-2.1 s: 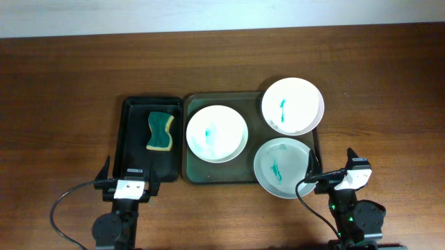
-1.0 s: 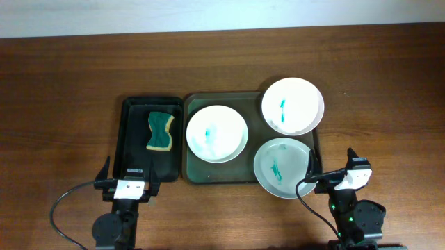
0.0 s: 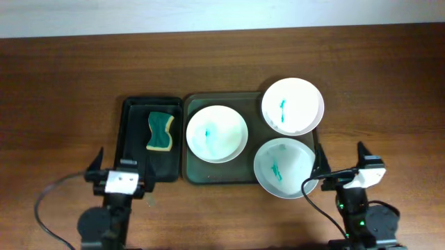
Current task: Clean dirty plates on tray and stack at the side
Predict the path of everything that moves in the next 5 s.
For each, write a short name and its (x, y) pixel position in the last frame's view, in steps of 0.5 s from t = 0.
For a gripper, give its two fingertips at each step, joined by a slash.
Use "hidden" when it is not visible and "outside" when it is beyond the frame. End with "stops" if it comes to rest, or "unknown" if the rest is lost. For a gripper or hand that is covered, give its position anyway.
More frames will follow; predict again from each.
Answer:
green and yellow sponge: (160, 131) (160, 131) (160, 131) (160, 131) (160, 131) (160, 131) (160, 131) (160, 132) (160, 130) (166, 104) (181, 109)
robot's left gripper: (104, 149)/(146, 153) (105, 100)/(146, 112) (151, 98)/(179, 106) (123, 99)/(157, 95) (121, 106)/(151, 100) (124, 110)/(153, 104) (147, 124)/(163, 123) (151, 127)/(167, 127) (159, 133)/(159, 133) (167, 103)/(167, 103) (206, 117)/(206, 117)
robot's right gripper: (320, 143)/(357, 142) (314, 107)/(352, 106) (286, 98)/(316, 101) (250, 115)/(267, 118) (245, 123)/(251, 125) (243, 131)/(244, 131) stops

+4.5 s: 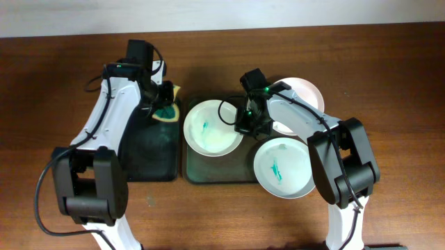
green and yellow sponge: (166, 104) (181, 109) (197, 115) (212, 120) (213, 135) (212, 117) (217, 123) (216, 122) (196, 100) (162, 75) (138, 74)
white plate: (213, 128) (213, 128) (213, 128) (212, 128) (221, 133) (222, 122) (223, 125) (224, 125) (223, 123) stops
robot's left gripper: (167, 103)/(167, 103) (206, 117)/(206, 117) (221, 130)/(221, 130) (207, 118)/(207, 118) (215, 135)/(215, 135) (211, 115)/(211, 115) (213, 134)/(213, 134) (221, 110)/(221, 110) (205, 89)/(205, 89) (149, 72)/(149, 72) (138, 71)/(138, 71)
robot's right gripper: (241, 133)/(241, 133) (241, 133)/(241, 133) (241, 134)/(242, 134) (241, 132)/(241, 132) (250, 131)/(250, 131) (249, 129)/(250, 130) (250, 130)/(250, 131) (252, 129)/(252, 129) (251, 130)/(251, 130) (246, 133)/(246, 133) (252, 119)/(252, 119)

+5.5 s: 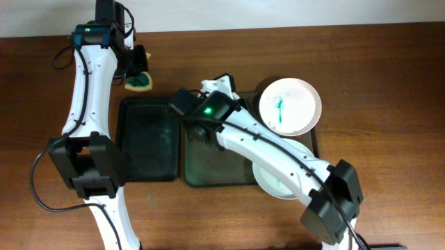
green and yellow sponge: (138, 74) (138, 74) (138, 73) (138, 72) (138, 72) (138, 72) (138, 72) (138, 72) (138, 72) (139, 73) (149, 79)
white plate: (221, 111) (218, 96) (230, 94) (241, 91) (275, 101) (313, 114) (352, 127) (360, 130) stops
pale blue plate: (286, 168) (286, 168) (286, 168) (286, 168) (286, 168) (286, 168) (286, 168) (286, 168) (286, 167) (266, 156) (229, 136)
robot's right gripper: (246, 108)/(247, 108) (239, 92)/(239, 92) (242, 92)/(242, 92) (260, 97)/(260, 97) (391, 103)/(391, 103) (393, 144)/(393, 144) (380, 148)/(386, 156) (325, 144)/(338, 149) (312, 166)/(322, 168) (298, 166)/(298, 166) (256, 144)/(256, 144)

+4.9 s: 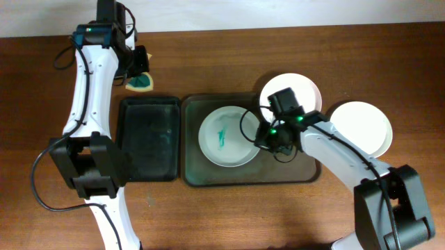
green and yellow sponge: (140, 74) (188, 99) (212, 129) (221, 124) (217, 135) (220, 130) (209, 129) (216, 124) (195, 99) (153, 87) (143, 91)
pale blue plate: (229, 136) (228, 137) (227, 138) (228, 135) (225, 140) (224, 141) (222, 142) (223, 137) (224, 135) stops
robot's left gripper: (139, 72)/(139, 72) (187, 86)/(187, 86) (219, 132)/(219, 132) (227, 130)/(227, 130) (215, 133)/(215, 133) (217, 114)/(217, 114) (209, 141)/(209, 141) (225, 132)/(225, 132) (197, 92)/(197, 92) (153, 84)/(153, 84) (143, 88)/(143, 88)
robot's right gripper: (260, 143)/(260, 143) (255, 147)/(255, 147) (255, 147)/(255, 147) (255, 146)/(255, 146) (253, 146)/(253, 146) (252, 144)/(253, 145) (251, 146)/(251, 146) (252, 145)/(252, 145) (252, 145)/(252, 145) (249, 142)/(253, 144) (253, 141)/(253, 141)

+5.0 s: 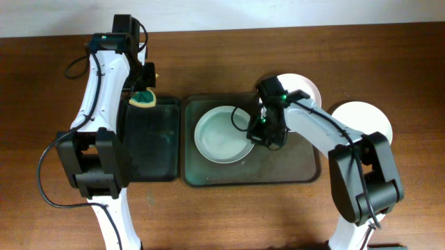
pale blue plate: (225, 134) (230, 125) (226, 107) (228, 99) (243, 115) (309, 94) (370, 122) (361, 130) stops
pale pink plate: (290, 102) (290, 102) (290, 102) (290, 102) (290, 102) (290, 102) (290, 102) (290, 102) (290, 102) (271, 111) (248, 121)
robot's right gripper: (253, 141)/(253, 141) (257, 115)/(258, 115) (243, 105)/(243, 105) (250, 97)/(250, 97) (260, 111)/(260, 111) (353, 104)/(353, 104) (400, 143)/(400, 143) (364, 123)/(377, 131) (315, 98)/(334, 99) (315, 102)/(318, 102) (296, 121)/(296, 121)

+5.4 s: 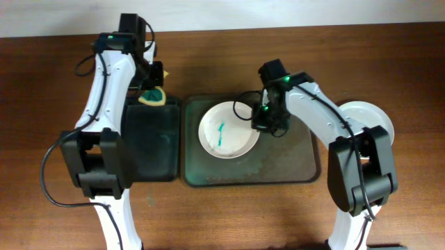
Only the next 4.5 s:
green and yellow sponge: (153, 90) (203, 109) (218, 127) (217, 120) (222, 135) (219, 121) (218, 114) (218, 112) (209, 118) (211, 98)
robot's left gripper: (154, 86)/(154, 86) (207, 100)/(207, 100) (220, 125)/(220, 125) (221, 115)/(221, 115) (221, 134)/(221, 134) (224, 116)/(224, 116) (220, 132)/(220, 132) (218, 109)/(218, 109) (214, 125)/(214, 125) (204, 89)/(204, 89)

